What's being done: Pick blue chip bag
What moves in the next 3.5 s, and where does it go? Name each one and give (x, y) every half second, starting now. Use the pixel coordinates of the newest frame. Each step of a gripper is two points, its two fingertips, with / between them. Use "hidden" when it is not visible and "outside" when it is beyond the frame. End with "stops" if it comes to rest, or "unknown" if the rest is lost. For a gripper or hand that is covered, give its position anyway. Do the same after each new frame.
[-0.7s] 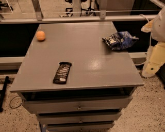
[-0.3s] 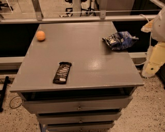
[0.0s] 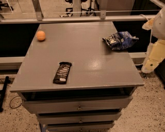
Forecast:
blue chip bag: (120, 41) (120, 41) (120, 41) (120, 41) (120, 41) (119, 40) (116, 38) (115, 37)
robot gripper: (146, 71)/(144, 69) (142, 54)/(142, 51) (138, 44)/(138, 41) (133, 40)/(135, 38) (129, 43)/(131, 38) (126, 43)/(128, 39) (124, 38)/(125, 37) (123, 35)/(123, 34)

